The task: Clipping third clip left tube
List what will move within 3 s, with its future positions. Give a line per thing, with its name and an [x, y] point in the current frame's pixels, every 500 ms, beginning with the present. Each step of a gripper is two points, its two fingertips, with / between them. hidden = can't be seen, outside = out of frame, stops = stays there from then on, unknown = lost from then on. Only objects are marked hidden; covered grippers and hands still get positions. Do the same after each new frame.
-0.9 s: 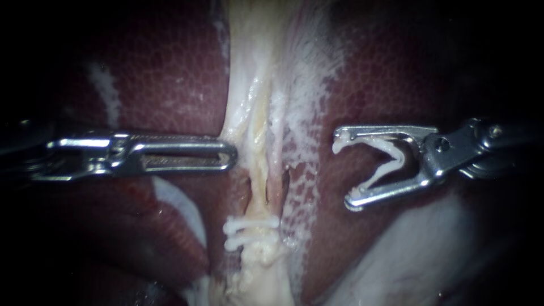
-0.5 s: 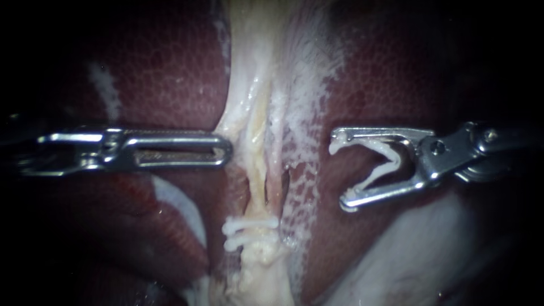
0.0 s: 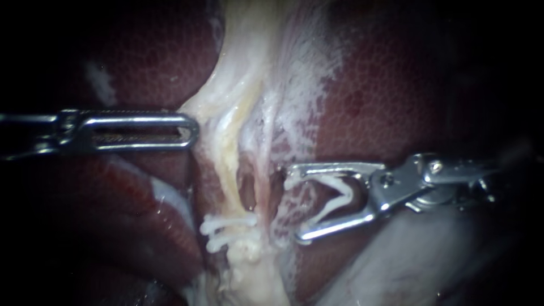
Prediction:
white surgical clip: [323, 197] [282, 192] [257, 207] [242, 211] [230, 209] [224, 200] [219, 192]
left gripper: [198, 133]/[194, 126] [199, 141]/[195, 134] [199, 145]/[195, 139] [200, 148]/[196, 142] [202, 150]/[198, 144] stops
right gripper: [286, 171]/[298, 239] [252, 167]/[259, 229] [228, 178]/[231, 242] [212, 186]/[217, 250] [200, 187]/[206, 250] [193, 180]/[198, 237] [187, 174]/[192, 227]

